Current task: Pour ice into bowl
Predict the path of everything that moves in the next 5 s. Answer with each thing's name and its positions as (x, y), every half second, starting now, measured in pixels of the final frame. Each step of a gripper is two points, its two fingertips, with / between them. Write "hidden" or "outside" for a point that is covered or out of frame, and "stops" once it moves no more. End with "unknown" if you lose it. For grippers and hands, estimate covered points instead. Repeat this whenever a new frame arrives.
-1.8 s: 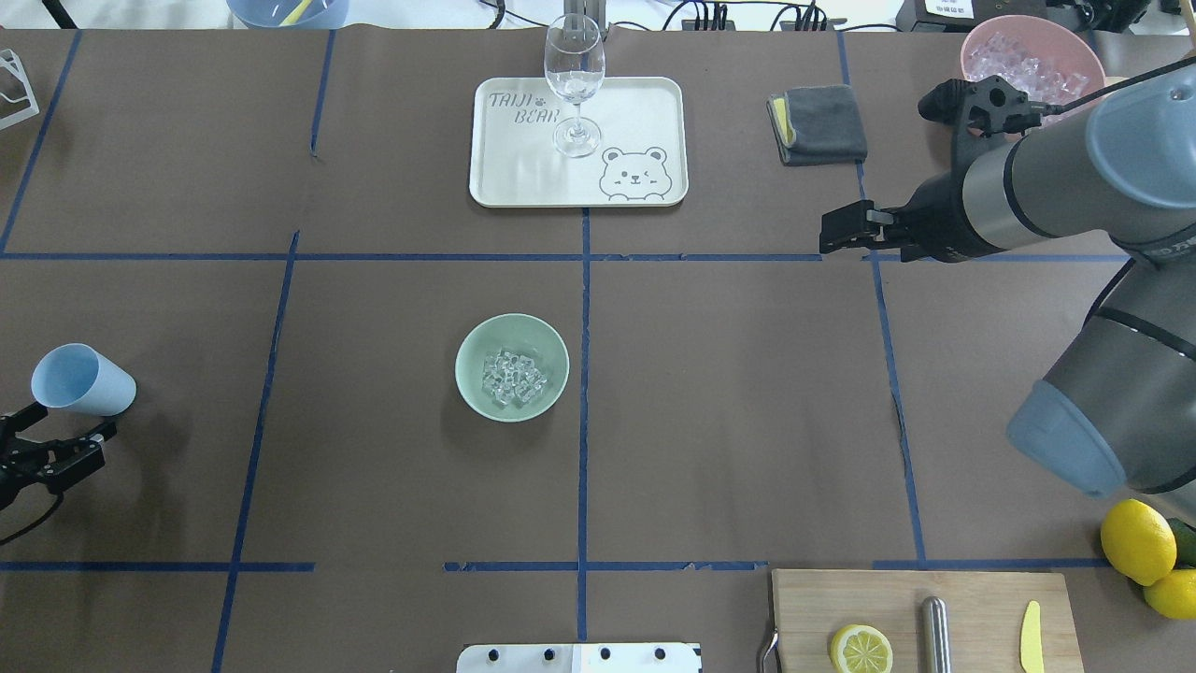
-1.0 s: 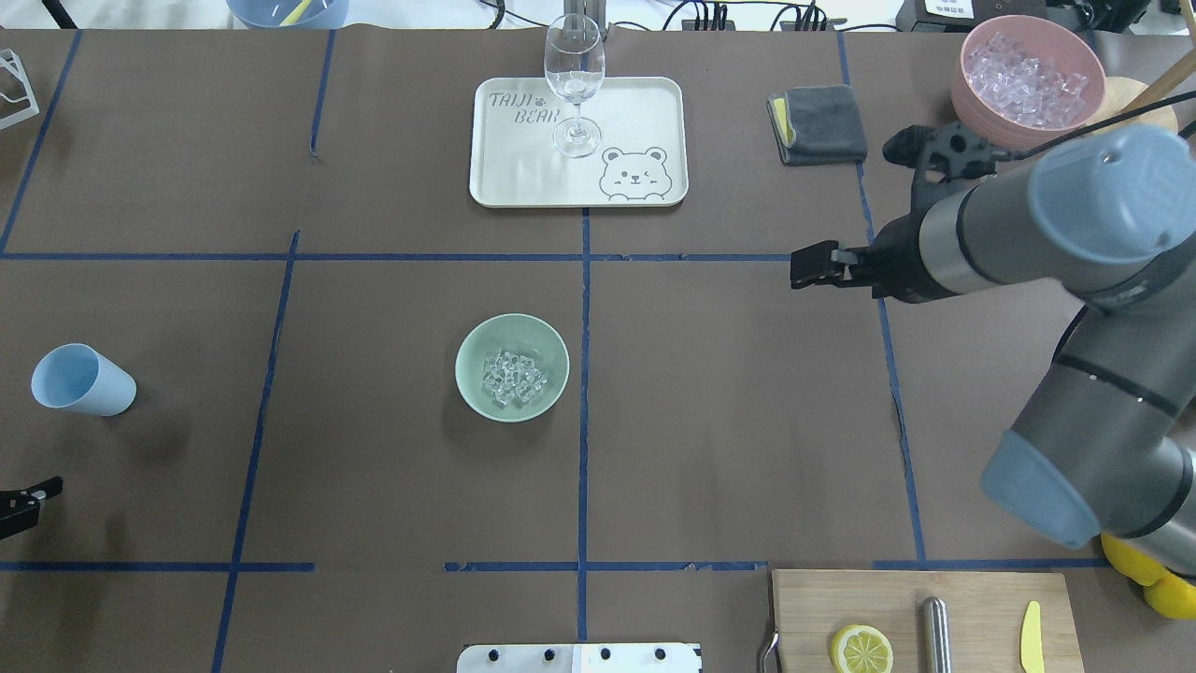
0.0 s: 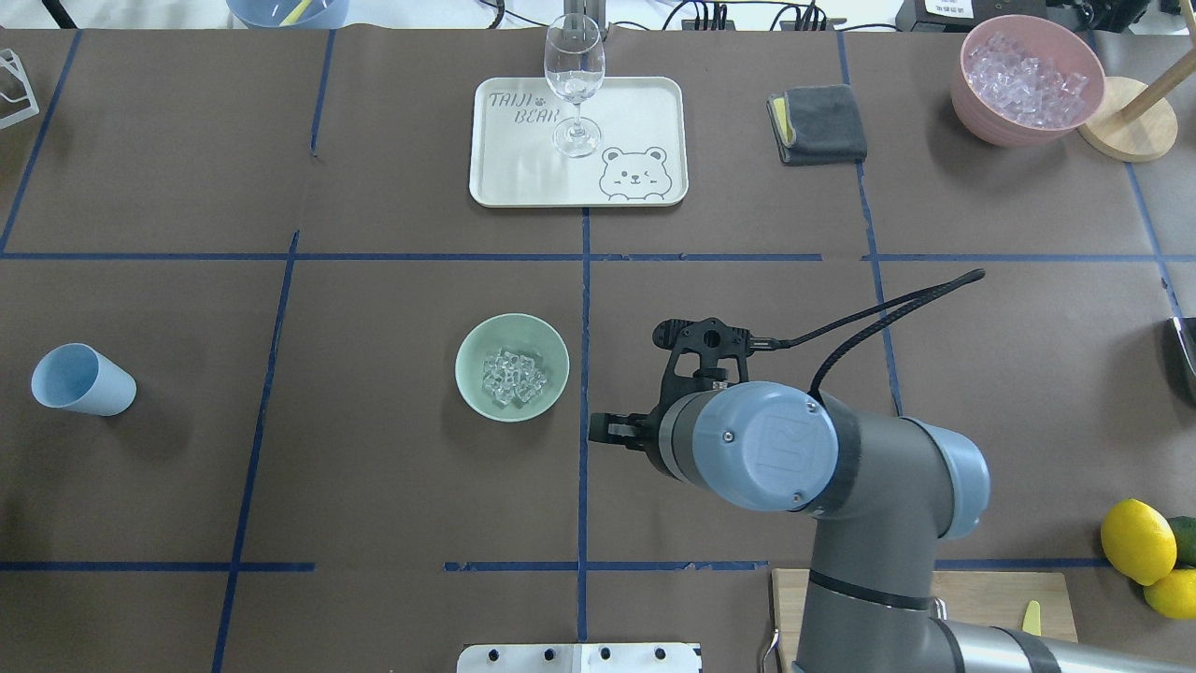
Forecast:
green bowl with ice: (512, 368) (512, 368) (512, 368) (512, 368) (507, 368) (507, 365) (502, 366) (509, 350) (588, 322) (761, 292) (866, 295)
robot's right gripper: (615, 429)/(691, 437) (561, 401)/(636, 410) (537, 361)/(607, 370) (530, 357)/(592, 366) (549, 364)/(574, 367) (560, 367)/(568, 369) (558, 370)/(561, 371) (574, 344)/(578, 345) (690, 309)/(693, 310) (818, 288)/(821, 289) (947, 305)/(950, 305)

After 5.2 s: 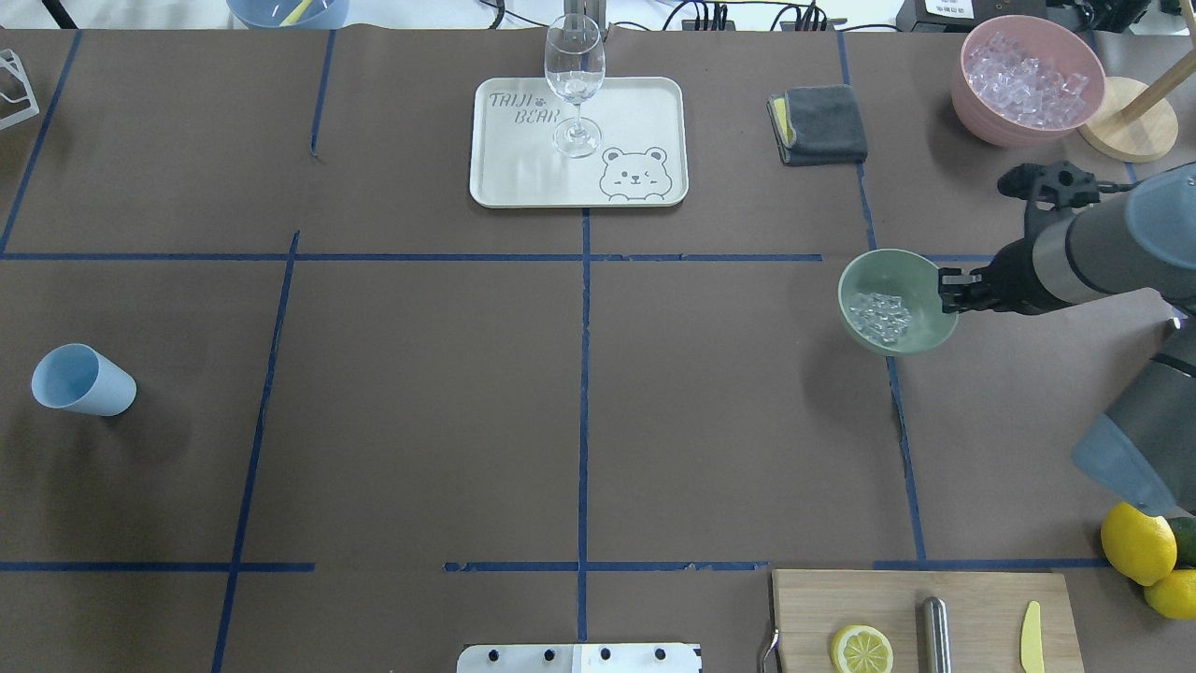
green bowl with ice: (897, 301) (975, 336) (988, 340) stops
robot's right gripper: (983, 317)/(986, 317) (1023, 338)/(1026, 338) (1035, 343)/(1038, 344) (1041, 341)/(1044, 341) (1026, 334)/(1070, 339) (1100, 296)/(1170, 292) outside outside outside outside outside

